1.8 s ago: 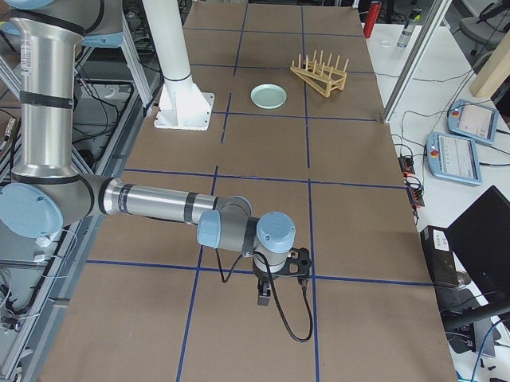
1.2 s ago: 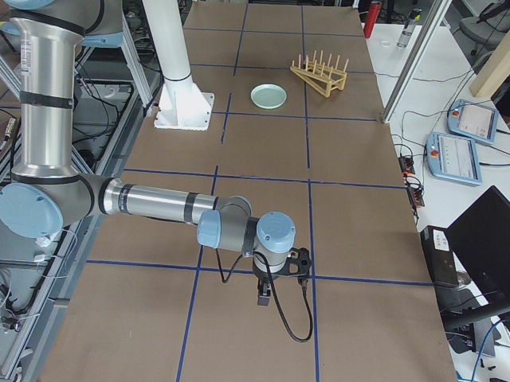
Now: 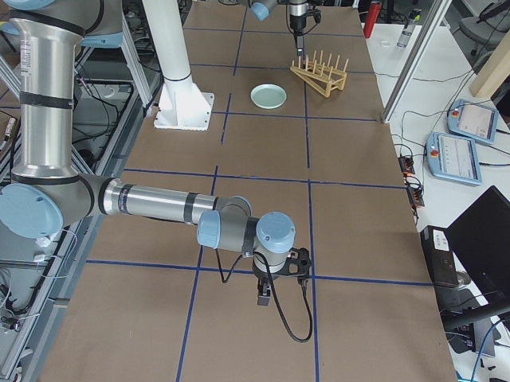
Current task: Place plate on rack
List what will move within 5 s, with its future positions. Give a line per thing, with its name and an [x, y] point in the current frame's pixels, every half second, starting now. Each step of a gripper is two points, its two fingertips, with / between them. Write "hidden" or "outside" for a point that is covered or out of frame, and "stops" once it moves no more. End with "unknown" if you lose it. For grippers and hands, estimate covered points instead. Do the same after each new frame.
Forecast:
pale green plate: [269, 96] [269, 96] [269, 96] [269, 96] [270, 93] [271, 85] [277, 74] [296, 60] [317, 50] [339, 41] [342, 41]
right gripper: [301, 61]/[300, 56] [293, 84]/[291, 79] [283, 102]/[281, 97] [277, 108]/[275, 104] [275, 103]/[274, 101] [276, 89]/[276, 86] [282, 71]/[282, 69] [301, 50]/[300, 49] [323, 36]/[322, 36] [345, 22]/[343, 23] [349, 21]/[346, 22]

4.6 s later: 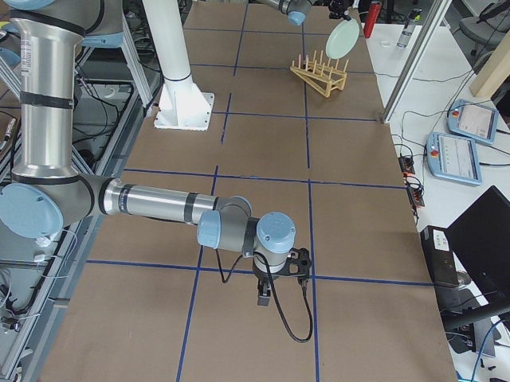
pale green plate: [343, 39] [342, 41] [340, 45] [335, 53] [334, 58] [336, 62] stops
right gripper: [349, 20]/[347, 21] [349, 21]/[346, 23] [346, 26]/[344, 27] [342, 35]/[339, 36] [340, 37]/[335, 41] [342, 32]/[332, 45] [327, 39]/[320, 44] [320, 34]/[316, 32] [314, 12]/[312, 8] outside outside

